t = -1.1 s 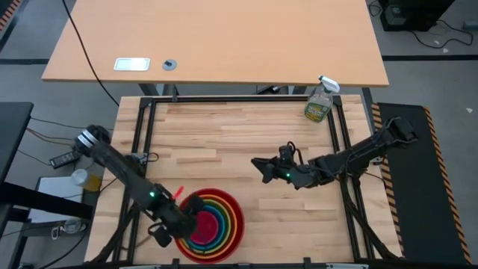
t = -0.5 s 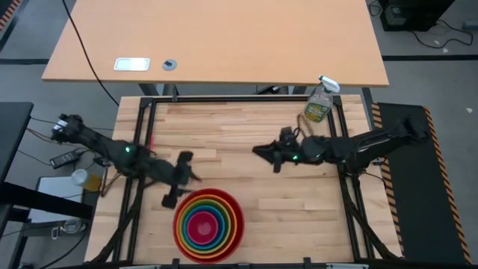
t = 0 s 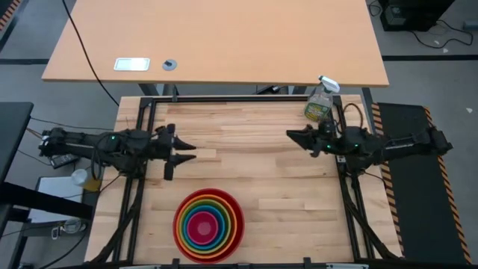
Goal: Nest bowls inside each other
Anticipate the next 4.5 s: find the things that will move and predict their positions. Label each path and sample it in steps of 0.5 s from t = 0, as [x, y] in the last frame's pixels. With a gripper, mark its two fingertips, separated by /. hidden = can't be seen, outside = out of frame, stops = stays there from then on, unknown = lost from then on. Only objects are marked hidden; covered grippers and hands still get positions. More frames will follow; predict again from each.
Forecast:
robot's left gripper: [196, 148]/[196, 156] [189, 140]/[190, 144] [183, 137]/[185, 141] [186, 140]/[187, 143] [186, 139]/[187, 143] [184, 135]/[186, 140] stops
robot's right gripper: [285, 133]/[285, 131] [306, 128]/[305, 126] [307, 132]/[307, 131] [300, 137]/[300, 136] [301, 135]/[301, 134] [302, 132]/[304, 128] stops

